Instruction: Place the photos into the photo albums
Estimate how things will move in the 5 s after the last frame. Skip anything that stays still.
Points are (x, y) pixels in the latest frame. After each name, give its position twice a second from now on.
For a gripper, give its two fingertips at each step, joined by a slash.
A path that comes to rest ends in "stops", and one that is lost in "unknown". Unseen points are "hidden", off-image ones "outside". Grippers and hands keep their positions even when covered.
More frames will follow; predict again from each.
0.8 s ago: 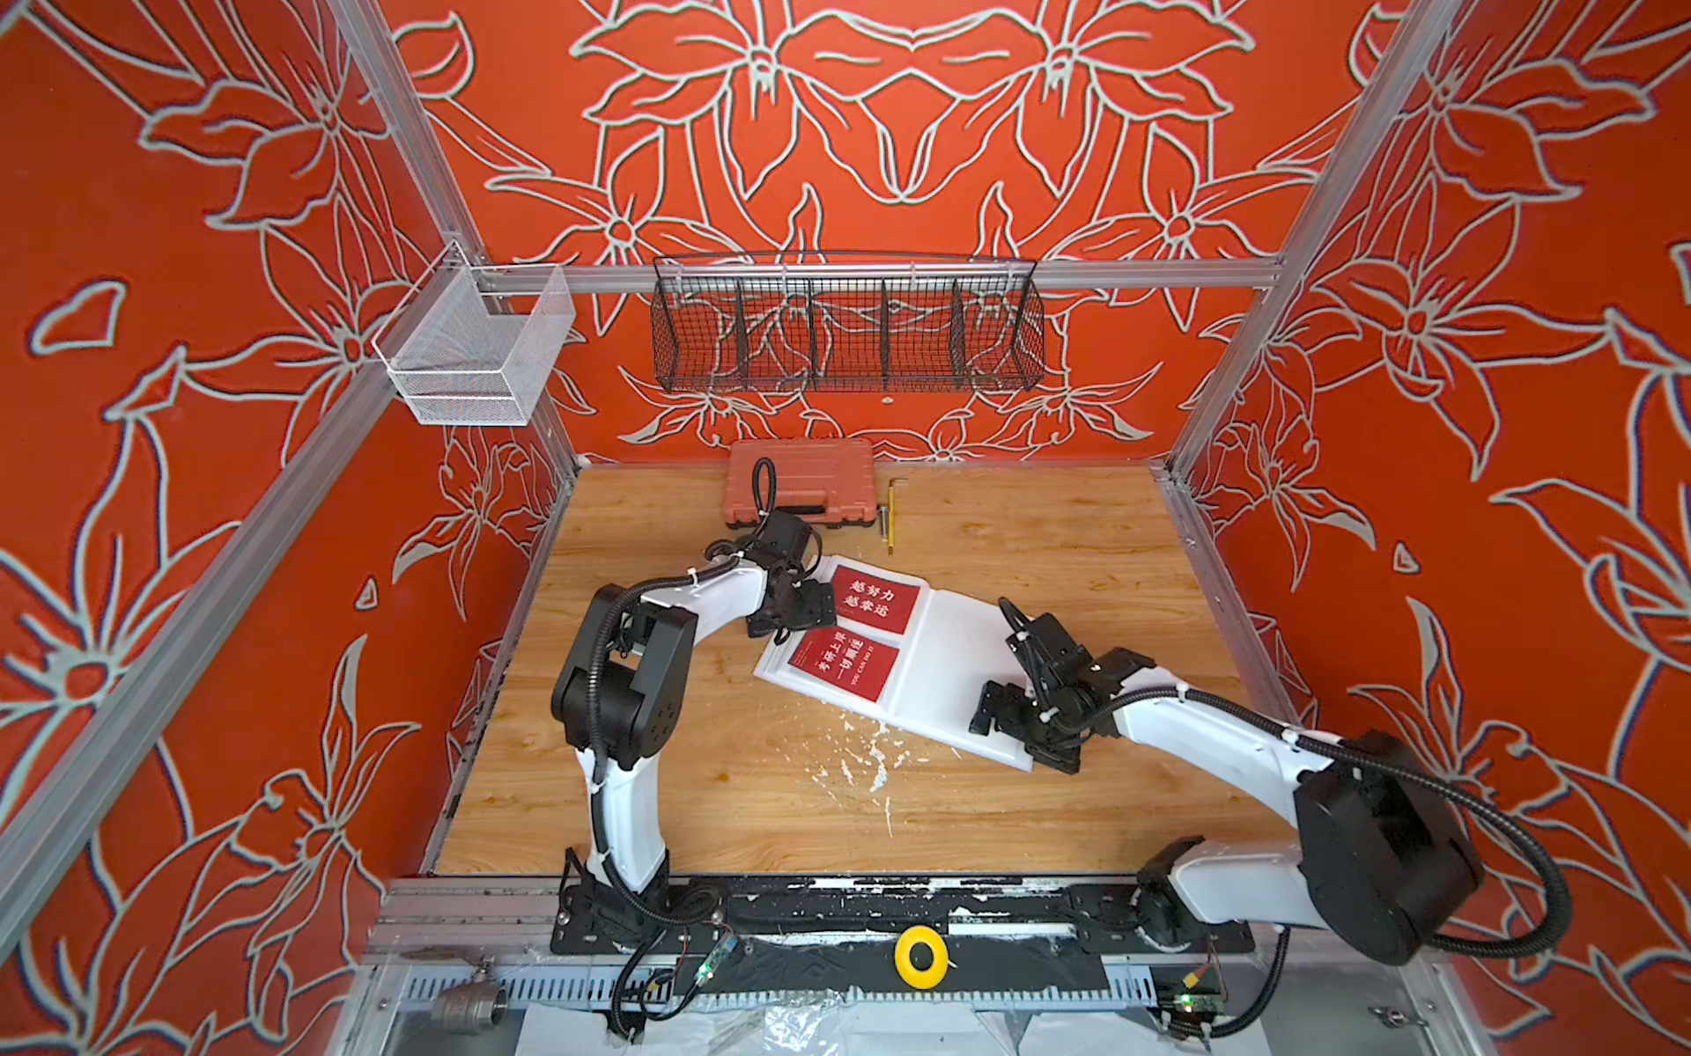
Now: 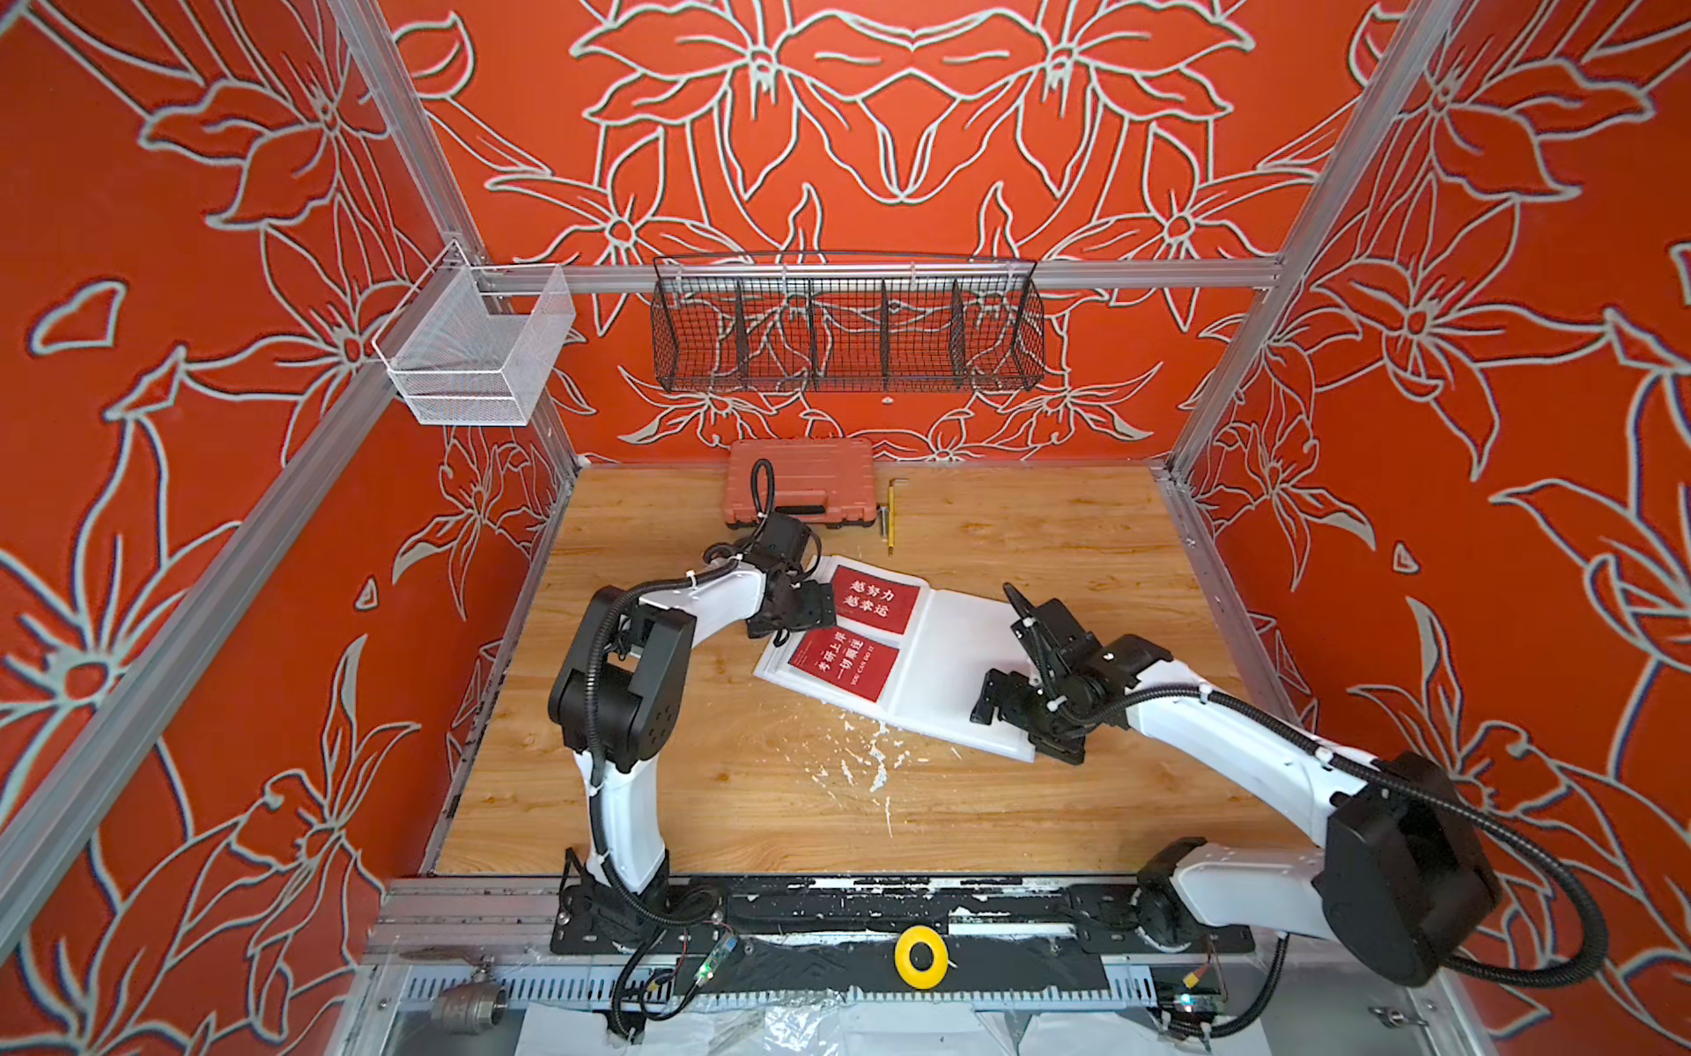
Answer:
left gripper: (830, 623)/(830, 597) (832, 623)/(832, 597) (832, 623)/(832, 597) (832, 624)/(832, 598) (859, 640)/(858, 615) (861, 656)/(858, 629) (822, 662)/(817, 631) (797, 648)/(791, 614) (782, 639)/(774, 605) (748, 645)/(740, 606) (719, 656)/(713, 619)
right gripper: (972, 721)/(991, 678) (970, 710)/(988, 668) (965, 703)/(984, 658) (952, 686)/(970, 639) (904, 646)/(924, 604) (874, 616)/(898, 580) (882, 608)/(911, 573) (927, 603)/(953, 569) (999, 581)/(1025, 554) (1059, 607)/(1073, 571) (1071, 633)/(1080, 596)

